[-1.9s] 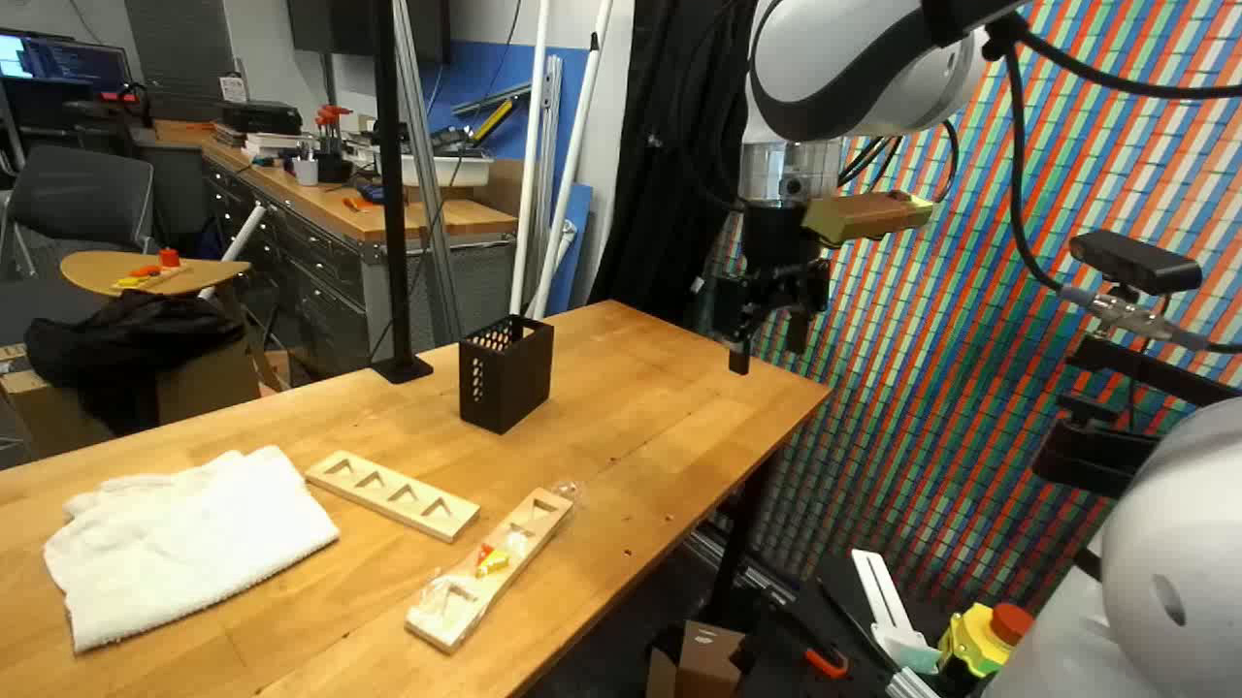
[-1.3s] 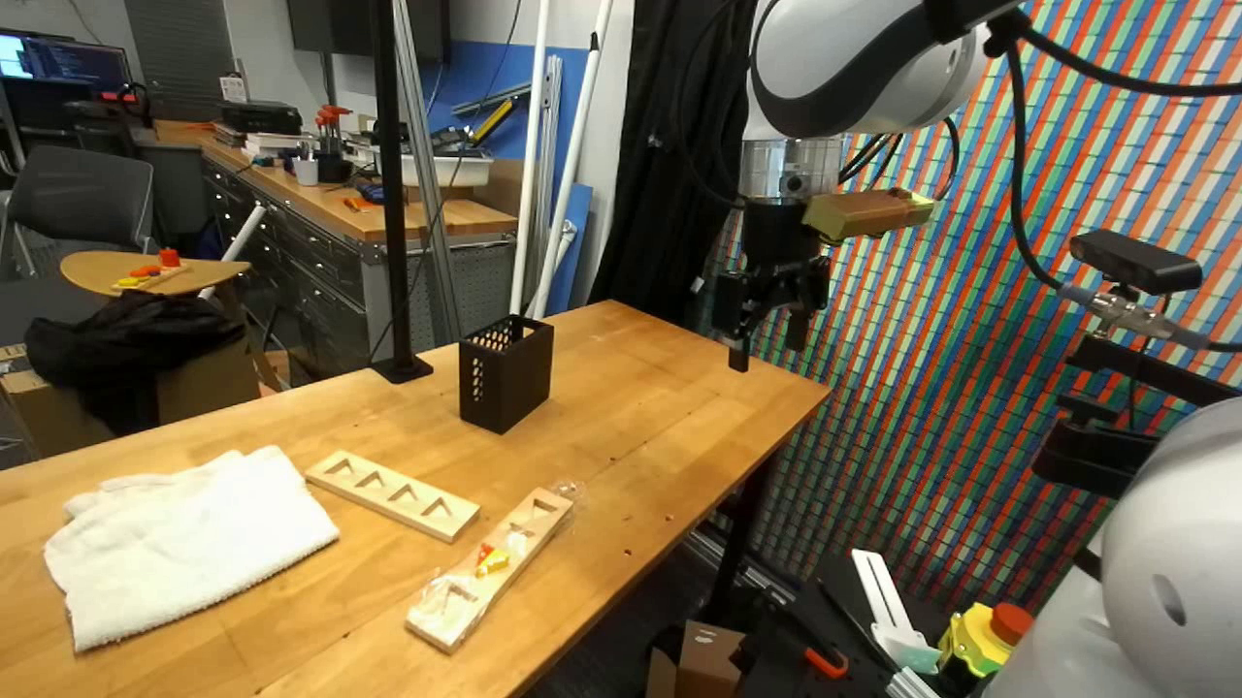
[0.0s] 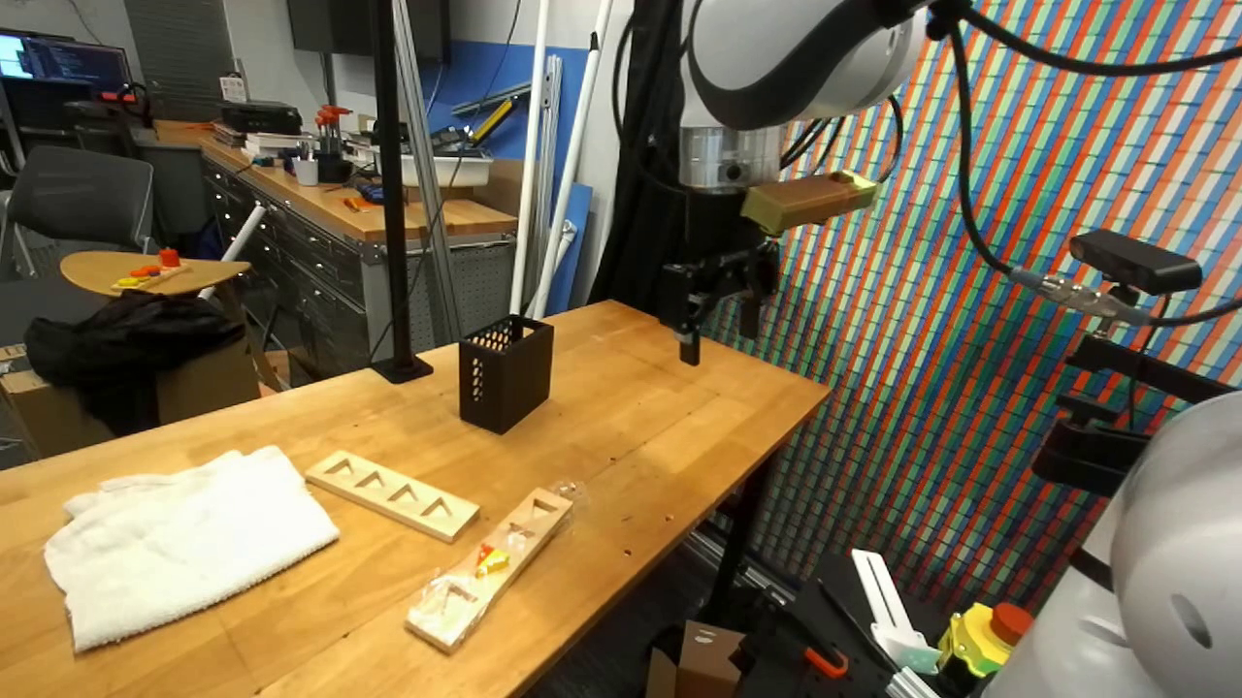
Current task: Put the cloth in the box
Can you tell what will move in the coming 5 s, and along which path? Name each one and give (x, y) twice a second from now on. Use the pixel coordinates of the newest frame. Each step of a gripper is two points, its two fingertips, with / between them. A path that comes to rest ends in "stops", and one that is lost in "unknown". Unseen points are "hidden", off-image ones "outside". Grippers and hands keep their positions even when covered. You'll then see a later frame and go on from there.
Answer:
white cloth: (186, 541) (186, 541) (186, 541) (186, 541) (186, 541) (186, 541) (186, 541) (186, 541) (189, 538) (196, 530) (217, 514)
gripper: (746, 335)/(693, 360) (617, 305)/(556, 334) (508, 272)/(443, 304) (390, 273)/(316, 310) (298, 312)/(215, 355) (264, 379)/(182, 424) (235, 428)/(148, 474) (238, 461)/(155, 508) (264, 485)/(191, 534) (257, 487)/(197, 527) (259, 487)/(239, 499)

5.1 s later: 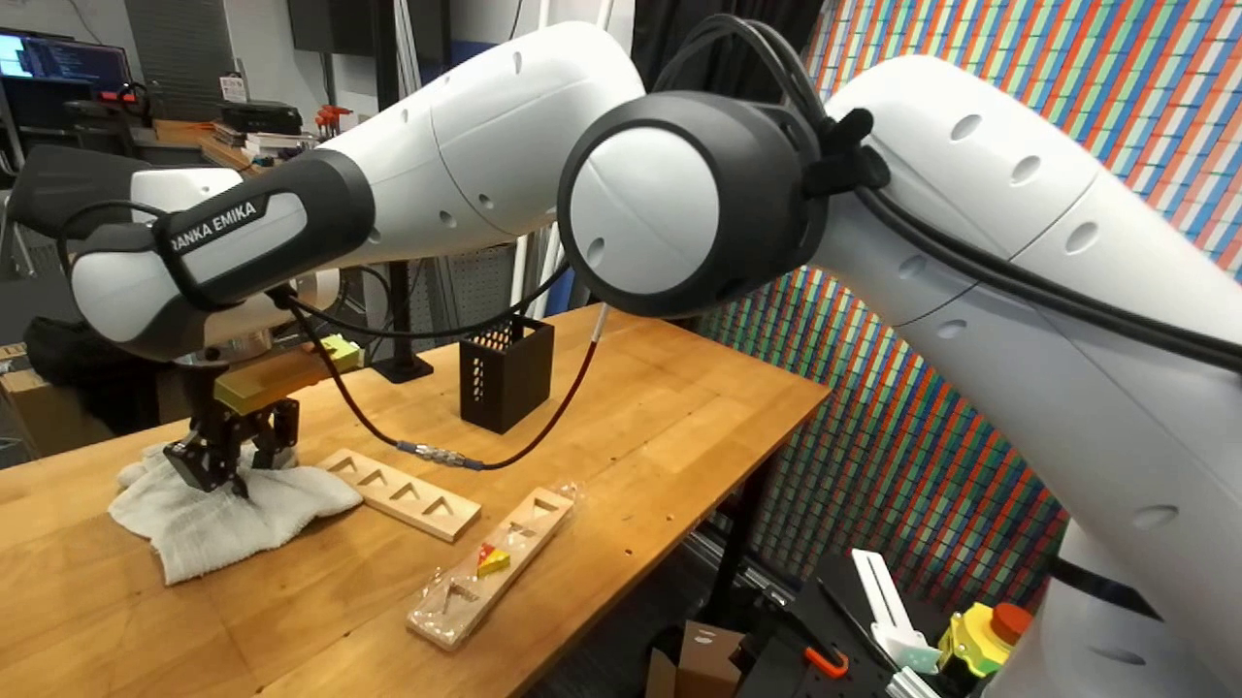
white cloth: (225, 508) (257, 479) (334, 392) (451, 307) (519, 286) (526, 296) (520, 308) (515, 315) (509, 323) stops
gripper: (264, 485)/(247, 495) (284, 450)/(268, 459) (339, 363)/(324, 370) (462, 278)/(453, 285) (534, 258)/(529, 264) (530, 270)/(525, 276) (538, 294)/(532, 299) (529, 295)/(523, 299) (512, 316)/(505, 321) (513, 328)/(506, 332) (513, 339)/(507, 343)

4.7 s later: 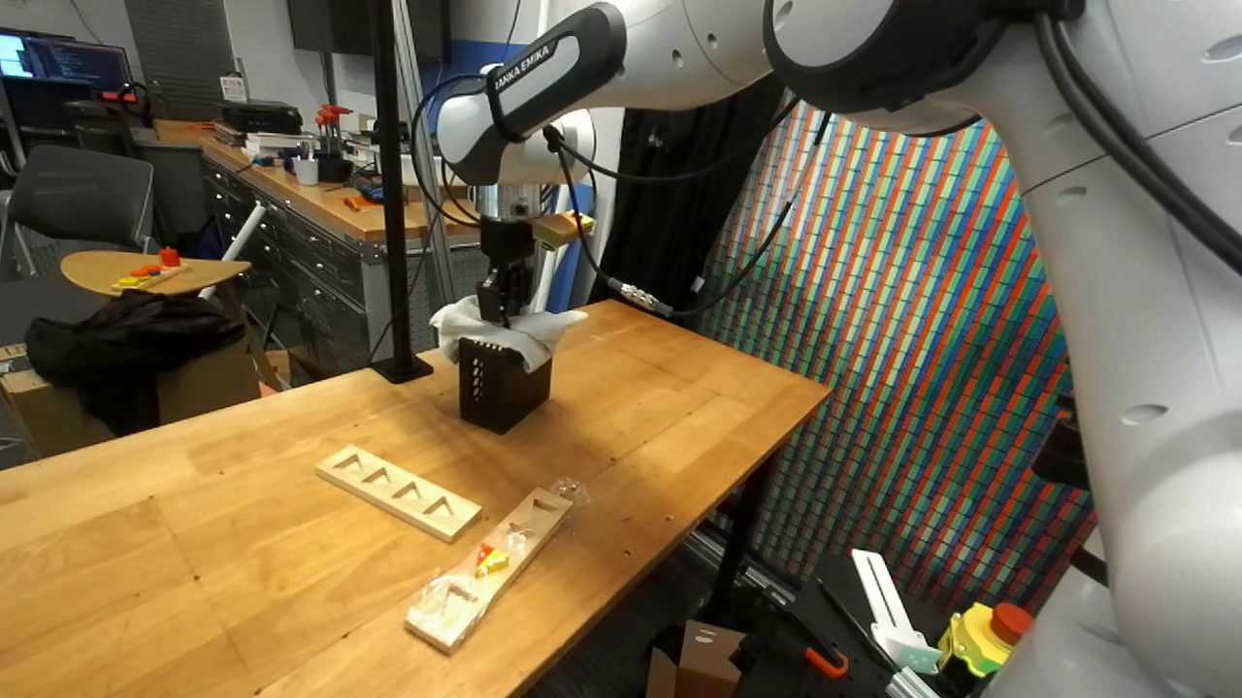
white cloth: (506, 328) (508, 326) (521, 327) (537, 322) (551, 316) stops
black perforated box: (505, 372) (508, 374) (523, 375) (541, 370) (555, 359) stops
gripper: (512, 333)/(506, 338) (516, 345)/(510, 349) (527, 362)/(521, 365) (547, 356)/(542, 359) (567, 316)/(558, 322) (567, 306)/(566, 307) (579, 277)/(576, 279) (604, 272)/(604, 273) (613, 288)/(612, 289) (602, 292)/(601, 292) (569, 299)/(569, 300)

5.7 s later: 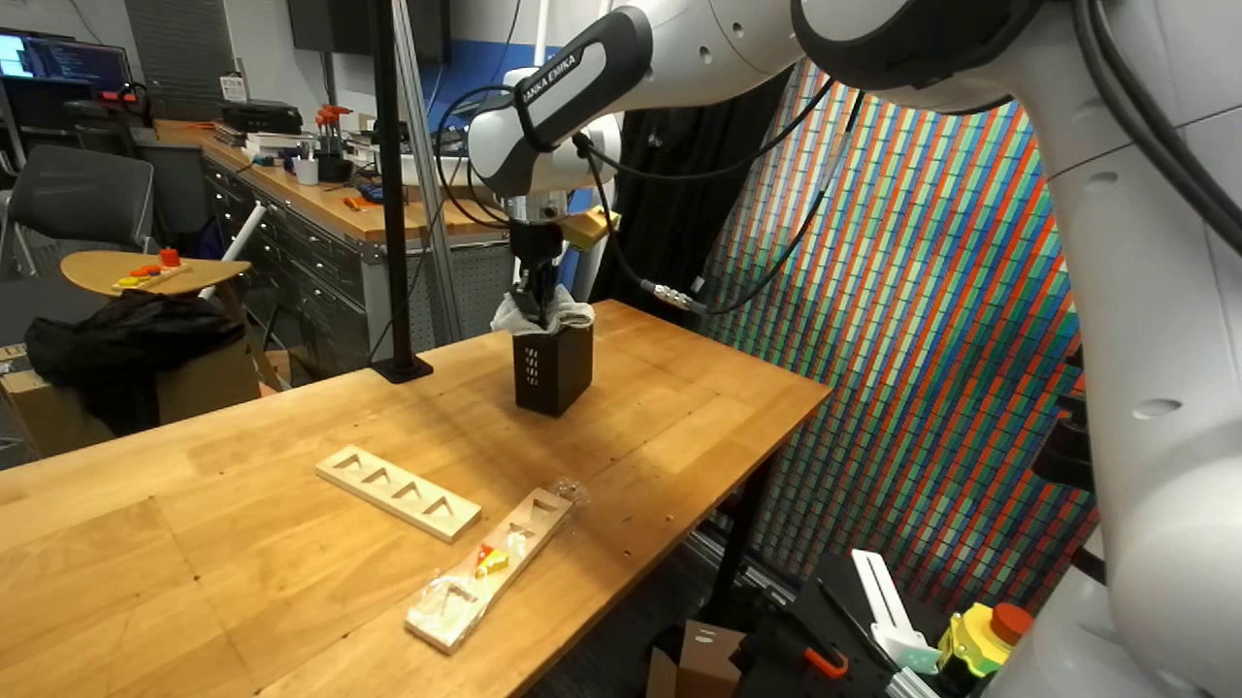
gripper: (540, 332)/(539, 332) (536, 340)/(536, 340) (534, 336)/(533, 337) (535, 329)/(535, 330) (549, 300)/(548, 300) (557, 278)/(557, 279) (553, 299)/(553, 299) (546, 320)/(546, 321) (544, 336)/(544, 336) (546, 347)/(546, 347) (550, 352)/(549, 352)

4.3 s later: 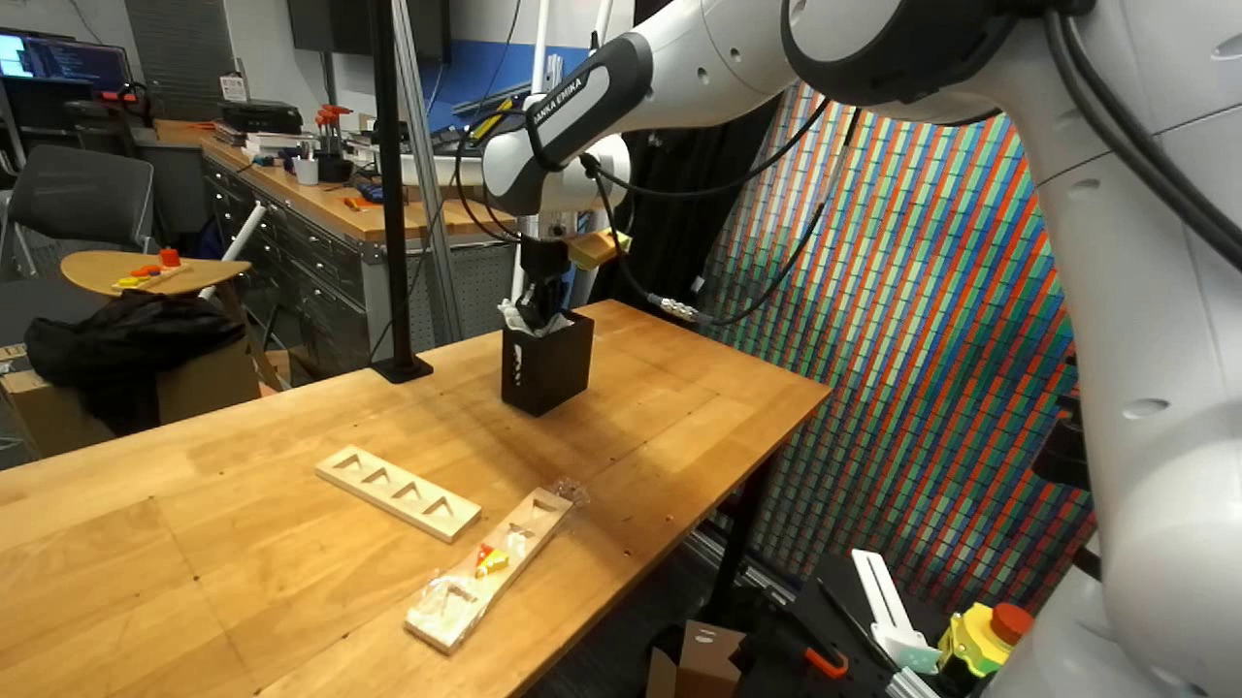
gripper: (544, 344)/(544, 344) (549, 348)/(548, 348) (552, 361)/(551, 361) (557, 364)/(557, 364) (565, 337)/(565, 338) (566, 296)/(565, 296) (533, 289)/(533, 290) (511, 299)/(511, 299) (515, 302)/(515, 302) (525, 313)/(524, 314) (535, 318)/(535, 318)

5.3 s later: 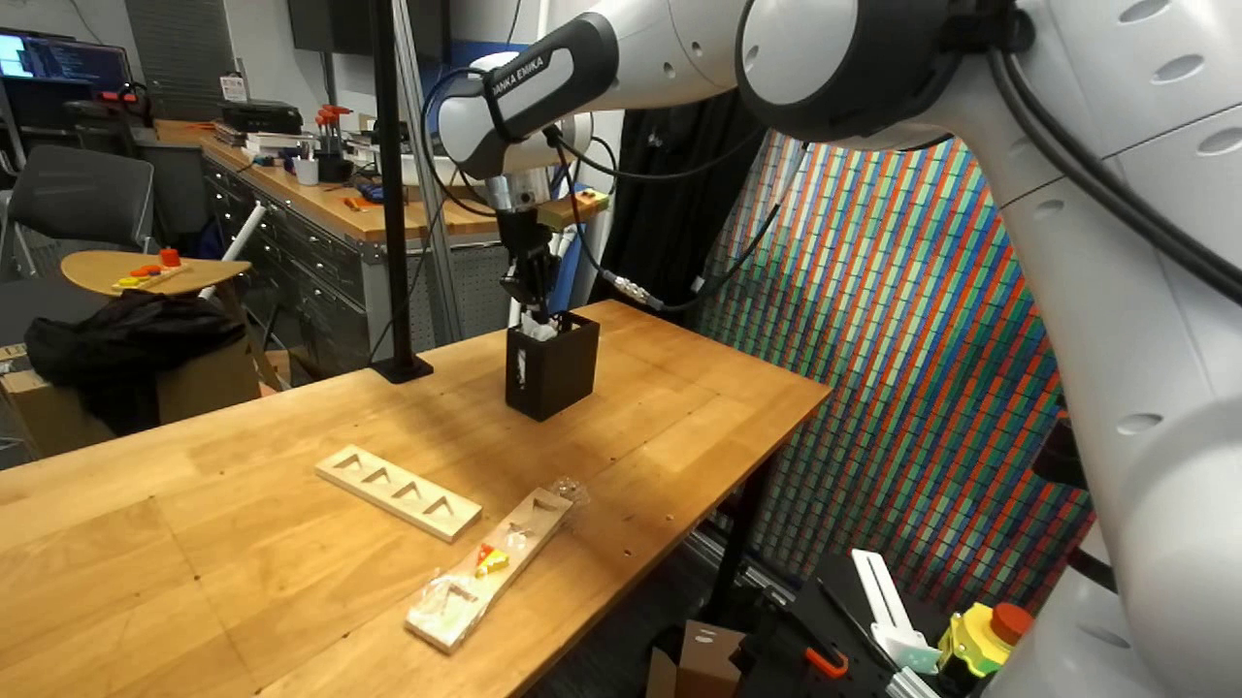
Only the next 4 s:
gripper: (544, 323)/(544, 323) (553, 333)/(553, 333) (555, 342)/(554, 343) (559, 358)/(558, 358) (562, 367)/(562, 368) (564, 366)/(563, 366) (574, 344)/(574, 344) (592, 308)/(592, 308) (605, 299)/(604, 300)

